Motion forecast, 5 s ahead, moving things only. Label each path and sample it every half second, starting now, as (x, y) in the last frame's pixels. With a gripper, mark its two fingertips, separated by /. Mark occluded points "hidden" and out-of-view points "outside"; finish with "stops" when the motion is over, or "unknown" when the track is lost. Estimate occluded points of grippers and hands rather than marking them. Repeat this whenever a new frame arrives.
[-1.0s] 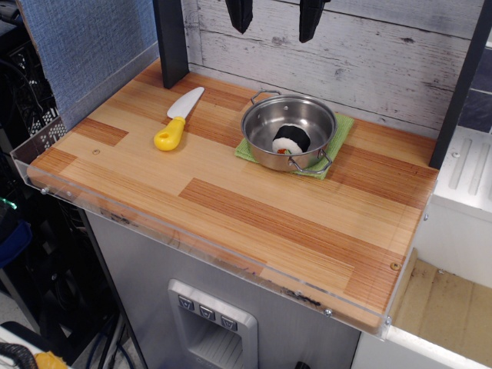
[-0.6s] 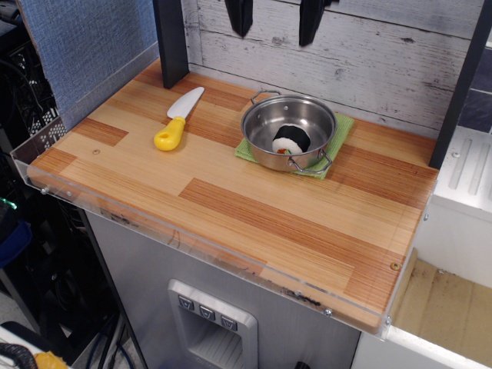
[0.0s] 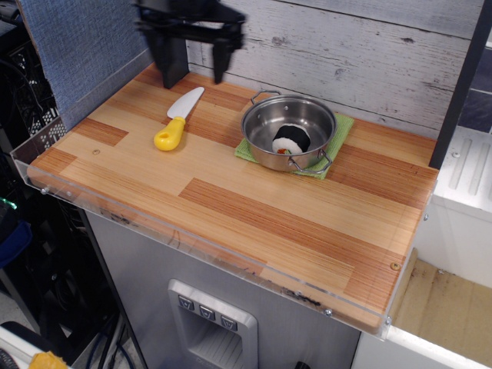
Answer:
toy knife with yellow handle: (179, 119) (179, 119) (179, 119) (180, 119) (182, 118) (150, 72) (218, 36) (275, 92) (333, 148) (348, 179) (357, 196)
black robot gripper: (165, 73)/(218, 83) (145, 102)/(193, 113) (155, 128)/(200, 140) (158, 137)/(198, 148) (166, 138)/(192, 145) (134, 95)/(167, 97) (195, 59)/(234, 64) (252, 114)/(289, 123) (308, 169)/(344, 182) (324, 202)/(358, 217) (334, 218)/(368, 234)

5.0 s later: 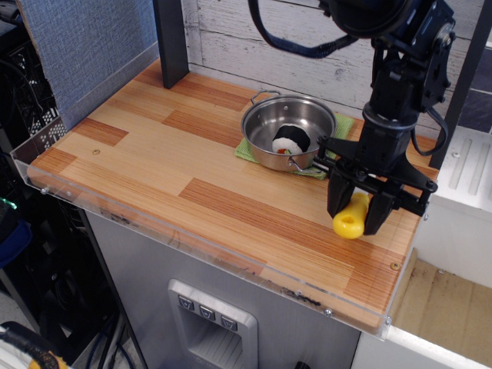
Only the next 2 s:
black robot gripper: (334, 218)/(368, 234) (327, 205)/(372, 224) (321, 148)/(382, 166) (275, 99)/(342, 120) (258, 104)/(320, 122)

